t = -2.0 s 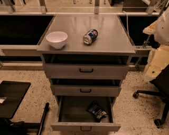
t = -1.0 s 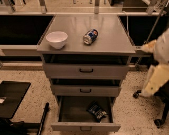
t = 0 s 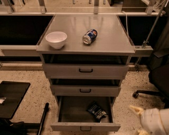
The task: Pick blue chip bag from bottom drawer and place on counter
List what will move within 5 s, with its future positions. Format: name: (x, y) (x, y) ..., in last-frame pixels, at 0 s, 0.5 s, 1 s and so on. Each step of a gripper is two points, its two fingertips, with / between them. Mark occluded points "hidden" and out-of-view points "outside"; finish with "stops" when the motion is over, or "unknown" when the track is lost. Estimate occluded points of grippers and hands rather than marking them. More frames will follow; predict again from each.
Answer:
robot gripper: (129, 107)/(127, 134) (119, 114)/(115, 134) (116, 114)/(109, 134) (110, 106)/(100, 134) (111, 106)/(98, 134) (114, 108)/(101, 134) (118, 111)/(104, 134) (122, 123)/(108, 134) (114, 117)/(101, 134) (109, 111)/(96, 133) (110, 111)/(98, 133)

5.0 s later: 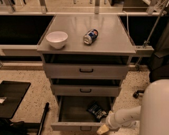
robot gripper: (110, 111)/(98, 133) (109, 114)/(99, 134) (108, 113)/(100, 133) (106, 115)/(99, 134) (98, 118)/(94, 134) (96, 118)/(94, 134) (95, 117)/(91, 134) (94, 111)/(86, 130) (95, 111)/(86, 130) (99, 107)/(88, 125) (100, 105)/(88, 123)

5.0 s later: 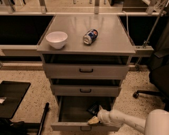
blue chip bag: (97, 111) (97, 111) (97, 111) (97, 111) (97, 111) (97, 111) (96, 112) (95, 112) (96, 112) (96, 109) (98, 105)
robot gripper: (100, 105)/(88, 123) (100, 103)/(88, 120) (100, 103)/(88, 118) (100, 104)/(87, 118) (99, 105)/(87, 118) (98, 106)/(87, 118) (96, 108)/(90, 115) (95, 109)/(90, 114) (94, 109)/(91, 113) (96, 106)/(93, 109) (99, 101)/(97, 104)

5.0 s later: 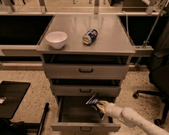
blue chip bag: (98, 105) (101, 101) (101, 100) (102, 96) (106, 89) (107, 84) (105, 71) (105, 48) (104, 31) (104, 23) (97, 14)
robot gripper: (99, 101)/(97, 104) (102, 97)/(100, 100) (102, 96)/(100, 100) (103, 94)/(101, 98) (107, 88)/(104, 93) (107, 84)/(104, 89) (106, 70)/(103, 76) (105, 48)/(101, 53) (105, 32)/(101, 37) (103, 25)/(101, 31) (94, 16)/(93, 21)

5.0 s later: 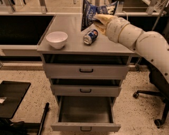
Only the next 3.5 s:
blue chip bag: (97, 14) (99, 15) (106, 16) (112, 18) (116, 26) (108, 29) (101, 29) (100, 29)
blue Pepsi can: (91, 37) (91, 37) (91, 37) (91, 37) (91, 37) (87, 36) (76, 34) (68, 33)
robot gripper: (94, 16)/(93, 21) (95, 17)/(95, 22) (103, 17)/(103, 22) (110, 18)/(111, 23) (114, 26)/(115, 30) (105, 29)/(106, 33) (100, 29)/(100, 33) (100, 29)/(100, 34)

